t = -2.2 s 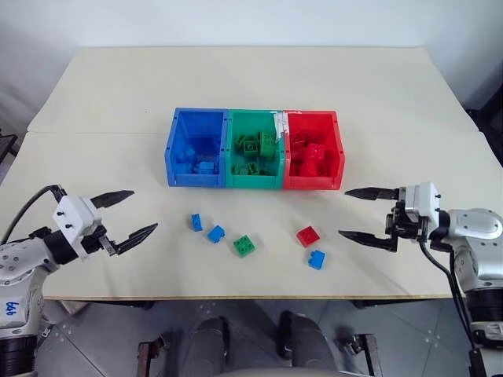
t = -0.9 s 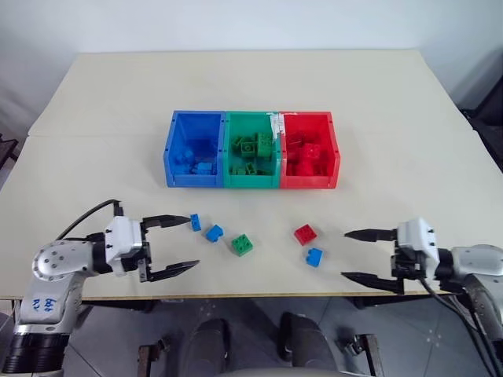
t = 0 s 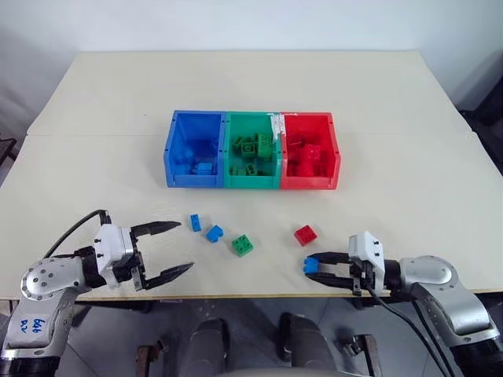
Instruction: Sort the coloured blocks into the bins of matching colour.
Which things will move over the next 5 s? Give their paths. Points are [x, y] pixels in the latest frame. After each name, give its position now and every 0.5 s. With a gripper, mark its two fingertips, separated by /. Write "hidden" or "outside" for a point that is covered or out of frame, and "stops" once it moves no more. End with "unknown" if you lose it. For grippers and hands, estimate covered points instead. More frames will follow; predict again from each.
blue square block: [311, 265] hidden hidden [189, 145] stops
red square block: [305, 235] [299, 234] [297, 234] [297, 235] [293, 233] [292, 233] [295, 216] [294, 167] [291, 136] stops
green square block: [242, 245] [235, 246] [233, 248] stops
blue studded block: [215, 233] [207, 236] [204, 237] stops
narrow blue block: [195, 222] [187, 225] [184, 226] [184, 227] [181, 228] stops
left gripper: [182, 224]/[194, 263] [140, 204]/[169, 230] [119, 206]/[152, 228] [164, 214]/[185, 246] [195, 222]/[203, 262] [188, 230]/[196, 271] [179, 233]/[192, 273] [182, 221]/[199, 259] [176, 212]/[194, 247] [149, 221]/[168, 255] [170, 229]/[181, 266]
right gripper: [307, 257]/[305, 274] [251, 181]/[241, 201] [196, 126]/[175, 149] [276, 168]/[265, 204] [351, 211]/[342, 249] [325, 222]/[325, 256] [290, 208]/[292, 232] [301, 156]/[290, 172] [313, 137]/[303, 161] [335, 187]/[333, 226] [343, 214]/[344, 259]

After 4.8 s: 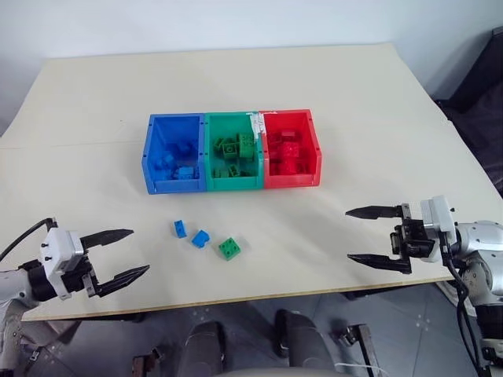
blue square block: [183, 148] [191, 146] [190, 146] hidden hidden hidden [194, 146] [190, 148] [188, 148] [192, 147] [194, 147]
red square block: [288, 137] [296, 137] [296, 137] [302, 138] [302, 139] [299, 138] [299, 139] [295, 138] [293, 137] [296, 137] [299, 138]
green square block: [229, 249] [234, 248] [234, 247] [247, 178] [257, 138] [242, 162] [243, 163] [239, 164] [237, 164] [240, 163] [242, 163]
blue studded block: [200, 239] [206, 238] hidden hidden [208, 240] [206, 241] [207, 241] [203, 243] [202, 243] [209, 240] [192, 145]
narrow blue block: [180, 229] hidden [186, 226] [191, 225] [191, 226] [189, 227] [189, 227] [186, 229] [179, 238] hidden [174, 242]
left gripper: [134, 231]/[150, 266] [225, 226]/[227, 265] [235, 236]/[240, 258] [244, 170]/[254, 187] [249, 126]/[263, 145] [212, 146]/[231, 178] [137, 212]/[156, 244] [184, 219]/[196, 254] [202, 230]/[209, 257] [204, 237]/[210, 250] [186, 147]/[198, 154]
right gripper: [345, 213]/[347, 255] [340, 217]/[340, 265] [344, 219]/[340, 265] [379, 196]/[359, 234] [402, 181]/[372, 215] [371, 182]/[350, 221] [325, 199]/[323, 244] [335, 210]/[334, 253] [341, 215]/[338, 258] [340, 209]/[336, 252] [364, 183]/[347, 223]

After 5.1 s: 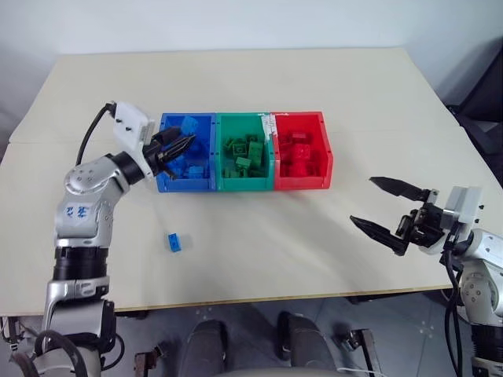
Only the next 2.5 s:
blue studded block: [189, 126] [194, 138] [196, 155] stops
narrow blue block: [174, 242] [173, 243] [172, 244] [171, 242] [173, 238] [182, 207]
left gripper: [182, 129]/[196, 135] [150, 164]/[168, 180] [105, 211]/[129, 237] [111, 234]/[131, 259] [149, 230]/[161, 250] [186, 200]/[193, 214]
right gripper: [369, 178]/[350, 217] [351, 187]/[337, 226] [322, 198]/[319, 241] [317, 207]/[318, 251] [321, 213]/[322, 258] [329, 208]/[327, 253]

